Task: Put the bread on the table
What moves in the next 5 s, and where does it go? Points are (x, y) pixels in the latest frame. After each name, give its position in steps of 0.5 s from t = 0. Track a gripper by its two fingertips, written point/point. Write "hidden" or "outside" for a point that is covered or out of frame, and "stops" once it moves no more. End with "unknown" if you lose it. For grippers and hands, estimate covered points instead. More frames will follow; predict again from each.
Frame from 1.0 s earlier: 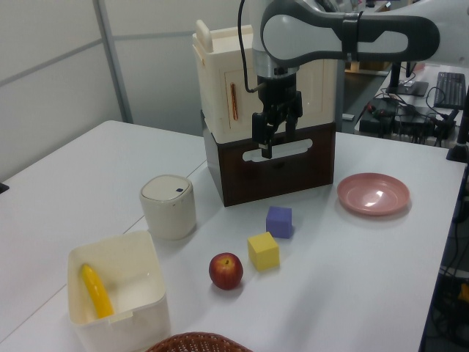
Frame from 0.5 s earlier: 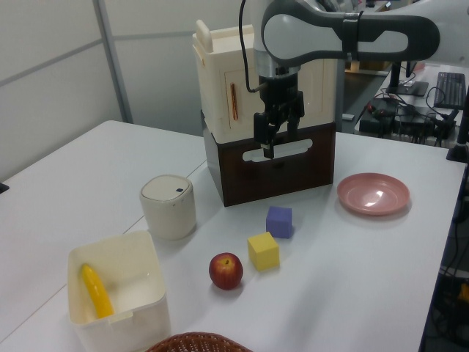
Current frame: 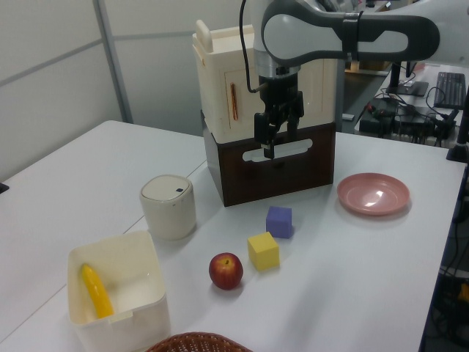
golden bread loaf: hidden hidden hidden hidden hidden hidden hidden hidden hidden (196, 310) (235, 251)
gripper: (292, 140)/(271, 157) (289, 145)/(271, 163) (278, 158)/(264, 178) (276, 179)/(266, 199) (268, 193)/(259, 215) (236, 245)/(227, 275) (216, 312)/(206, 351) (213, 344)/outside outside (211, 294)/(204, 311) (255, 215)/(247, 228)

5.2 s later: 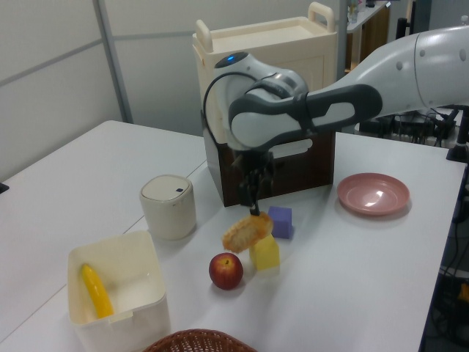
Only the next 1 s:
golden bread loaf: (248, 232) (251, 265) (259, 270)
gripper: (268, 197)/(256, 215) (277, 159)/(260, 180) (284, 147)/(262, 166)

